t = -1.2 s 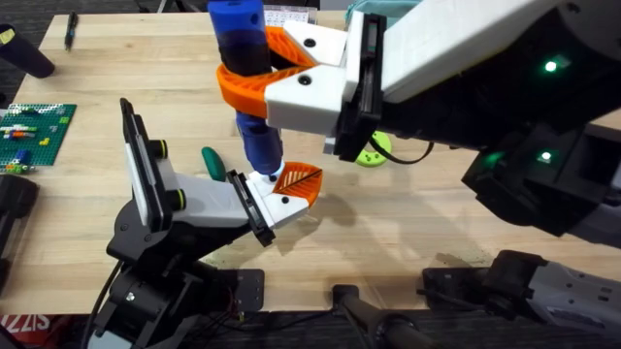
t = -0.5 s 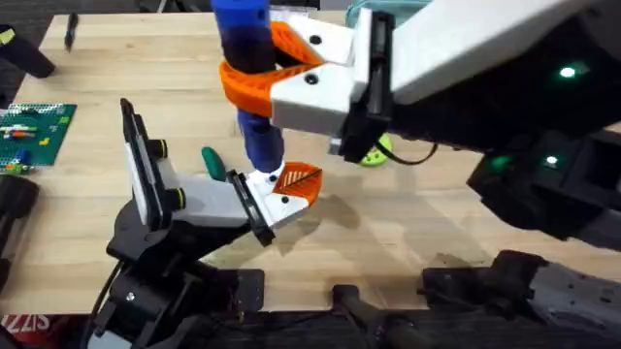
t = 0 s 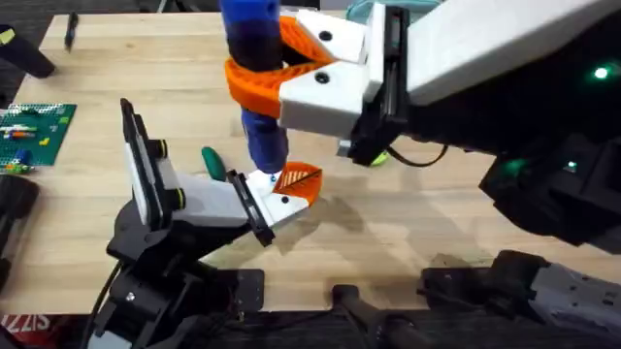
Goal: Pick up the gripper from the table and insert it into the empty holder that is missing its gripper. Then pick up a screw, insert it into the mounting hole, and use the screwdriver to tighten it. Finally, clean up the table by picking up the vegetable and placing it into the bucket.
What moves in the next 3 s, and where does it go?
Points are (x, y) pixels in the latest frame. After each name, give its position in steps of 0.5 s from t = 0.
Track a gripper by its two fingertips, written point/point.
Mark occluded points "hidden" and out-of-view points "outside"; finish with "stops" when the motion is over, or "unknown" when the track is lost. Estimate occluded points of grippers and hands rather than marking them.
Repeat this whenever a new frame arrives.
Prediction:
blue electric screwdriver: (258, 77) (256, 80) (253, 84) (253, 84) (253, 83) (254, 86) (255, 89)
right gripper: (228, 67)/(241, 36) (226, 70)/(238, 39) (224, 75)/(236, 46) (224, 74)/(236, 45) (224, 74)/(237, 45) (225, 76)/(237, 47) (226, 79)/(238, 50)

